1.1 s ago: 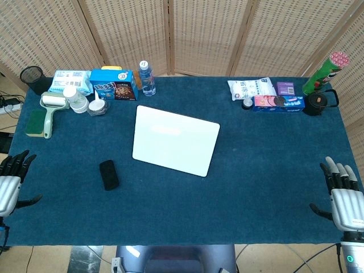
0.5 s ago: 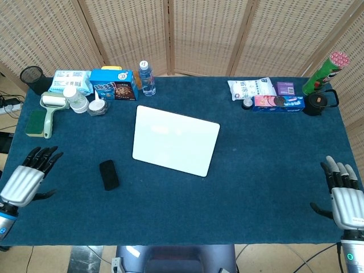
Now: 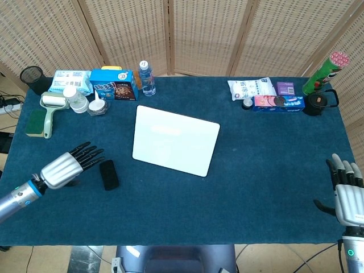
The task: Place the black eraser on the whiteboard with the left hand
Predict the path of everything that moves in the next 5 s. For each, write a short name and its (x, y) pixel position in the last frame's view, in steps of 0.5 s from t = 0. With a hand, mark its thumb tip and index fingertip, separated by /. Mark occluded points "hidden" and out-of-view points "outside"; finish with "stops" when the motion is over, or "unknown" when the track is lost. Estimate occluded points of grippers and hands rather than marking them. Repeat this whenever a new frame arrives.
black eraser: (109, 175) (109, 175) (109, 175) (109, 175) (115, 172) (140, 145) (162, 136) (167, 135) stops
left robot hand: (78, 183)/(105, 158) (94, 185)/(122, 167) (100, 184)/(123, 173) (104, 183)/(121, 175) (110, 180)/(127, 172) (136, 160)/(152, 156) (159, 149)/(175, 147) (163, 147)/(180, 144) (164, 148)/(193, 135) (158, 151)/(179, 135) (60, 171)/(57, 130)

